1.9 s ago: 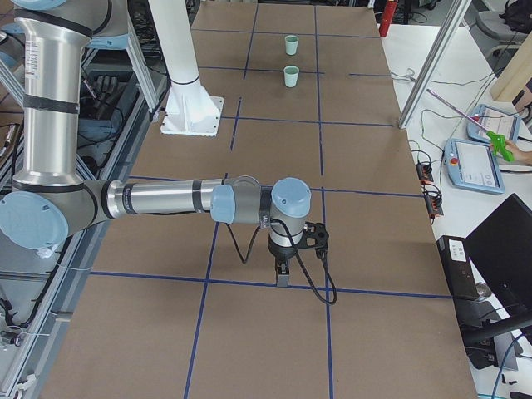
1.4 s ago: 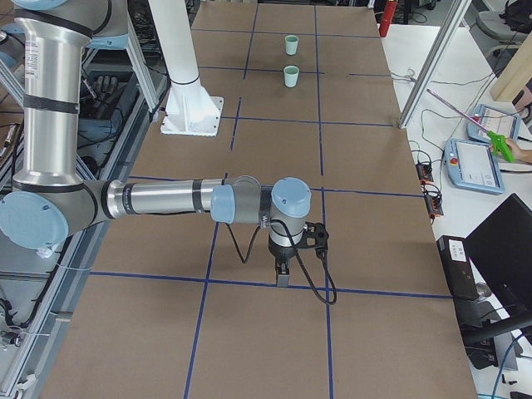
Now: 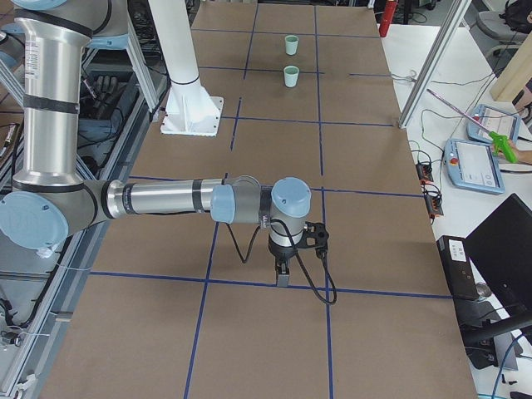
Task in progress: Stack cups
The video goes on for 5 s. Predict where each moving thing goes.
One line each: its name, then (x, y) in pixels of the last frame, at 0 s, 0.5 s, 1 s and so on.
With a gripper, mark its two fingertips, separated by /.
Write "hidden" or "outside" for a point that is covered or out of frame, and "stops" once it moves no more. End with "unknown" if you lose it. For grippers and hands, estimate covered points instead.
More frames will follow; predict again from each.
right gripper: outside outside outside outside (295, 21)/(295, 18) (293, 28)/(293, 25) (291, 35)/(291, 32) (291, 39)/(291, 36) (291, 40)/(291, 38) (293, 35)/(293, 32) (294, 37)/(294, 34)

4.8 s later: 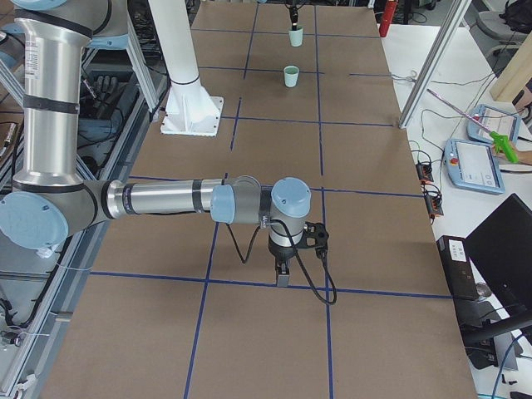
light green cup: (296, 36) (297, 50) (296, 57) (294, 60) (292, 63) (292, 67) (291, 71) stops
right gripper: (294, 31)/(294, 28) (294, 45)/(294, 43) (293, 52)/(292, 50) (291, 55)/(291, 52) (291, 55)/(290, 53) (296, 48)/(295, 46) (301, 41)/(300, 39) (303, 37)/(303, 35) outside outside outside

